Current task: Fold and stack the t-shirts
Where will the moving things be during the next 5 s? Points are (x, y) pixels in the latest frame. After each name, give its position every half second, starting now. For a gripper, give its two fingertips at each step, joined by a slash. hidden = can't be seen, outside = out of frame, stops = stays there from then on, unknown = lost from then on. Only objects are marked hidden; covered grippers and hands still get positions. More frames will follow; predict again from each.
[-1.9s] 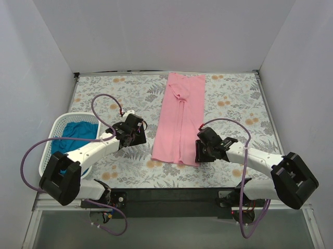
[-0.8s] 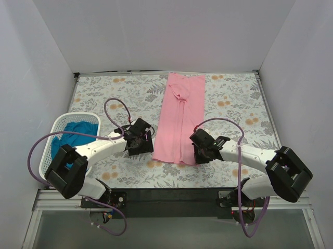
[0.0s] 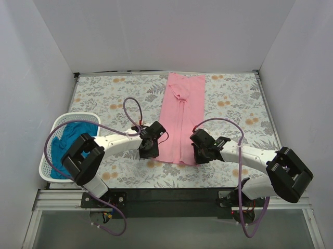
pink t-shirt: (181, 119) (176, 133) (172, 136) (172, 128) (173, 121) (174, 119) (174, 119) (173, 118) (173, 118) (172, 120) (169, 124)
robot's left gripper: (148, 158)/(155, 157) (154, 164)/(155, 164) (150, 185)/(152, 184) (150, 142)/(151, 142) (149, 124)/(151, 123) (149, 119)/(151, 118) (148, 121)/(150, 120) (146, 115)/(155, 112) (160, 140)/(167, 139) (160, 142)/(167, 141) (155, 150)/(161, 148)
robot's right gripper: (196, 162)/(196, 162) (196, 165)/(196, 165) (199, 181)/(199, 181) (195, 136)/(195, 136) (194, 117)/(194, 117) (195, 113)/(195, 113) (192, 112)/(192, 112) (194, 117)/(196, 117) (179, 123)/(179, 123) (175, 112)/(176, 112) (173, 117)/(175, 117)

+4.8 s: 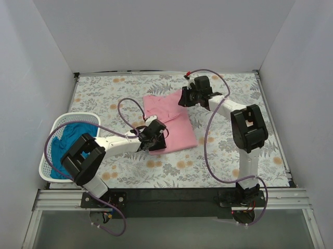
pink t-shirt: (170, 123) (168, 125) (168, 126) stops
robot's left gripper: (159, 147)/(165, 146) (153, 147)/(159, 145) (154, 155)/(157, 154) (151, 158)/(154, 156) (154, 146)/(157, 144) (152, 156)/(154, 154) (149, 155)/(152, 153) (149, 157)/(152, 155) (149, 128)/(152, 126) (150, 126)/(152, 124) (150, 125)/(157, 122)
robot's right gripper: (178, 104)/(180, 104) (160, 130)/(161, 129) (150, 134)/(152, 133) (163, 108)/(165, 108) (178, 137)/(180, 137) (186, 150)/(188, 151) (167, 153)/(169, 152) (168, 153)/(169, 153) (176, 118)/(177, 119) (181, 119)/(183, 121) (189, 118)/(193, 118)

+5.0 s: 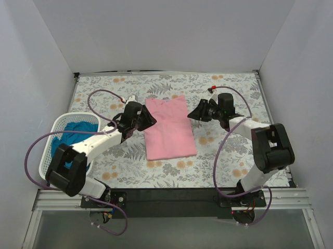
pink t-shirt: (169, 129) (169, 129) (169, 129) (169, 129) (169, 129) (169, 129) (169, 129) (168, 144) (168, 165) (166, 150) (164, 139)
robot's left gripper: (150, 124)/(156, 121) (141, 149)/(155, 146) (139, 157)/(154, 153) (139, 160)/(155, 156) (142, 158)/(154, 156) (146, 158)/(152, 157) (150, 158)/(151, 157) (150, 186)/(152, 186) (151, 191)/(153, 191) (151, 159)/(153, 158) (147, 138)/(149, 137)
robot's right gripper: (188, 116)/(191, 116) (191, 147)/(198, 145) (191, 154)/(198, 152) (193, 154)/(193, 154) (193, 154)/(193, 154) (192, 154)/(192, 154) (192, 155)/(192, 155) (196, 181)/(196, 181) (194, 185)/(194, 185) (186, 149)/(186, 149) (182, 134)/(182, 134)

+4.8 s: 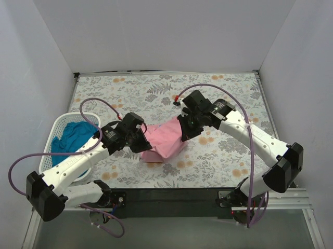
pink t-shirt: (164, 141) (163, 137) (167, 140) (171, 144) (174, 138) (174, 138) (173, 153) (172, 162) (171, 159) (171, 154) (172, 153)
robot's left gripper: (150, 148)/(151, 147) (149, 145)/(150, 145) (147, 176)/(148, 176) (150, 137)/(151, 137) (157, 126)/(158, 126) (154, 140)/(156, 140) (151, 179)/(153, 179) (144, 187)/(145, 187) (151, 135)/(152, 134) (154, 138)/(155, 138) (147, 135)/(155, 131)
robot's right gripper: (182, 140)/(182, 140) (186, 144)/(186, 144) (193, 177)/(193, 177) (193, 139)/(193, 139) (195, 136)/(195, 136) (195, 145)/(195, 145) (191, 186)/(191, 186) (195, 200)/(195, 200) (196, 147)/(196, 147) (198, 149)/(198, 149) (197, 133)/(202, 132)

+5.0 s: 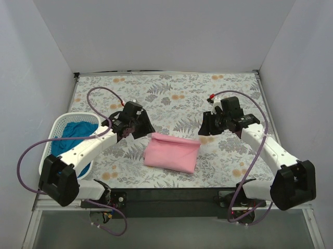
robot's left gripper: (147, 135)/(155, 131) (157, 145)/(160, 145) (156, 133)/(158, 132) (157, 131)/(160, 129) (155, 131)/(157, 129) (152, 139)/(155, 137) (150, 159)/(152, 156) (152, 147)/(154, 145) (153, 148)/(155, 145) (140, 140)/(144, 137) (132, 140)/(139, 136)
robot's right gripper: (198, 133)/(203, 133) (186, 147)/(189, 146) (190, 137)/(194, 137) (187, 138)/(190, 138) (194, 137)/(196, 138) (181, 151)/(183, 151) (190, 163)/(192, 164) (188, 142)/(190, 143) (190, 141)/(192, 143) (171, 152)/(172, 152) (165, 162)/(167, 164)

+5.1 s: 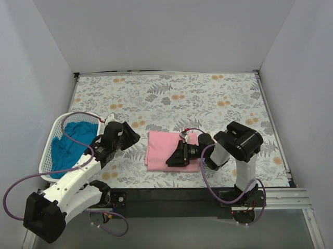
pink t-shirt: (173, 151) (173, 151) (173, 151) (172, 150) (174, 145) (193, 125) (193, 125) (193, 124) (210, 112) (235, 94) (239, 86)
robot's left gripper: (132, 140)/(139, 136) (126, 121)/(141, 116) (127, 126)/(142, 123) (130, 129)/(145, 127) (129, 133)/(144, 130) (128, 135)/(143, 132) (124, 134)/(140, 131) (123, 134)/(139, 130) (124, 135)/(139, 131) (126, 137)/(141, 134) (126, 139)/(141, 135)
robot's right gripper: (165, 162)/(167, 164) (175, 139)/(181, 138) (193, 152)/(200, 151) (194, 157)/(196, 157) (196, 141)/(196, 141) (203, 122)/(210, 120) (173, 138)/(180, 133) (178, 140)/(179, 139) (202, 120)/(202, 120) (221, 101)/(221, 101) (227, 95)/(227, 95)

